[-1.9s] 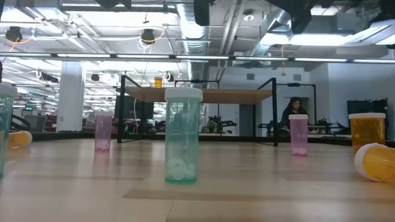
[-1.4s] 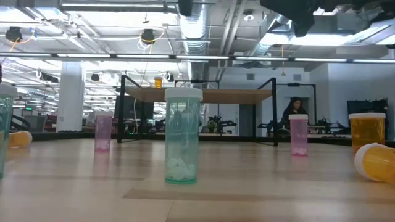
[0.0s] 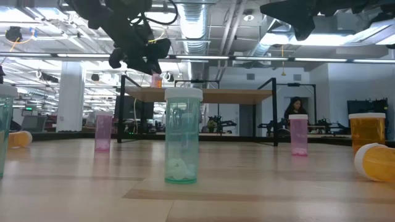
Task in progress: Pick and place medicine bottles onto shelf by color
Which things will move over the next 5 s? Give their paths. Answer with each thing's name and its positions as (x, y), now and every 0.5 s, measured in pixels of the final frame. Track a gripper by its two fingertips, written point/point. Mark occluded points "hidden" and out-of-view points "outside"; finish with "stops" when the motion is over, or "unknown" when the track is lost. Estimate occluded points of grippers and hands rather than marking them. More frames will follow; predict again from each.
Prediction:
robot's left gripper: (153, 73)/(159, 72) (153, 75)/(158, 74) (153, 76)/(159, 75) (153, 76)/(159, 75) (156, 66)/(166, 63) (146, 33)/(155, 27) (144, 14)/outside (138, 21)/(141, 5) (135, 47)/(135, 33) (114, 79)/(113, 72) (116, 79)/(118, 70)
robot's right gripper: outside/(261, 11) outside/(261, 11) outside/(261, 11) outside/(261, 11) outside/(261, 14) outside/(261, 16) outside/(256, 15) outside outside outside/(243, 1) outside/(242, 4)

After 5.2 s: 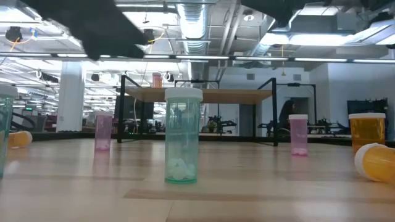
green pill bottle: (189, 131) (189, 131) (189, 131) (189, 130) (189, 130) (189, 118) (179, 66) (156, 45) (150, 65) (156, 78) (156, 79)
robot's left gripper: (147, 56)/(149, 45) (179, 98)/(184, 92) (185, 100)/(194, 93) (188, 122)/(197, 117) (189, 121)/(197, 117) (193, 116)/(197, 114) (173, 45)/(177, 41) (156, 39)/(160, 36) (149, 58)/(155, 57) (154, 71)/(160, 70) (154, 72)/(161, 71)
robot's right gripper: outside/(241, 2) outside outside outside outside outside outside outside outside outside/(245, 2) outside/(245, 3)

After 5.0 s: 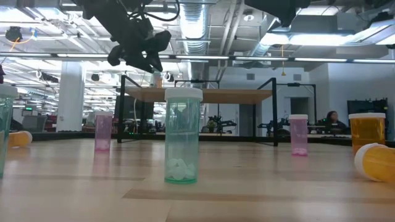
robot's left gripper: (154, 72)/(161, 71) (153, 73)/(163, 71) (148, 58)/(158, 54) (136, 43)/(144, 37) (89, 74)/(97, 70) (81, 127)/(86, 125) (94, 130)/(95, 129) (97, 134)/(98, 134) (99, 137)/(99, 137) (98, 152)/(99, 153) (105, 153)/(107, 154)

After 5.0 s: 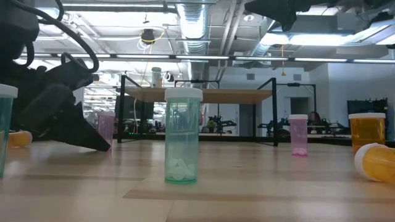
pink pill bottle: (106, 131) (110, 109) (129, 79) (149, 50) (165, 25) (169, 20) (171, 20) (172, 23) stops
robot's left gripper: (105, 153)/(107, 154) (111, 126)/(112, 124) (165, 41)/(166, 36) (168, 44)/(170, 40) (169, 43)/(170, 38) (174, 39)/(176, 33) (175, 37)/(177, 31) (177, 40)/(179, 34) stops
robot's right gripper: outside/(245, 9) outside outside (173, 3)/(177, 24) outside/(173, 21) (170, 1)/(173, 22) (170, 2)/(173, 23) (170, 4)/(173, 24) outside/(172, 18) (170, 5)/(173, 24) (171, 6)/(172, 18)

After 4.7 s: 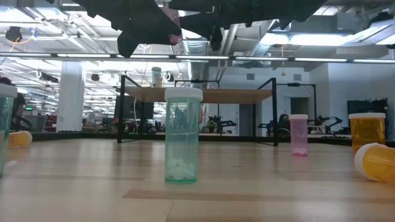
pink pill bottle: (173, 24) (173, 24) (174, 29) (176, 35) (182, 47) (186, 68) (187, 82) (185, 85) (184, 87) (181, 62) hidden
robot's left gripper: (177, 41)/(179, 35) (177, 41)/(179, 35) (176, 43)/(180, 33) (152, 47)/(157, 38) (141, 41)/(143, 30) (137, 37)/(138, 26) (138, 38)/(139, 28) (140, 40)/(141, 30) (139, 44)/(140, 34) (139, 42)/(141, 31) (160, 27)/(163, 13)
robot's right gripper: (171, 7)/(173, 23) (171, 7)/(172, 17) (171, 8)/(172, 18) (176, 20)/(178, 27) (181, 36)/(184, 41) (185, 62)/(187, 66) (186, 77)/(189, 80) (179, 75)/(182, 78) (180, 85)/(183, 88) (177, 61)/(179, 65) outside

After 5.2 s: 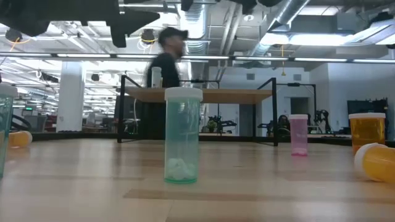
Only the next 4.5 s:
robot's left gripper: (160, 15)/outside (170, 7)/outside (180, 1)/outside (180, 0)/outside (169, 19)/(171, 14) (164, 27)/(166, 23) (168, 29)/(170, 24) (167, 35)/(168, 30) stops
robot's right gripper: outside outside outside outside outside outside/(155, 6) outside/(157, 14) outside/(157, 13) outside/(157, 11) (158, 2)/(158, 11)

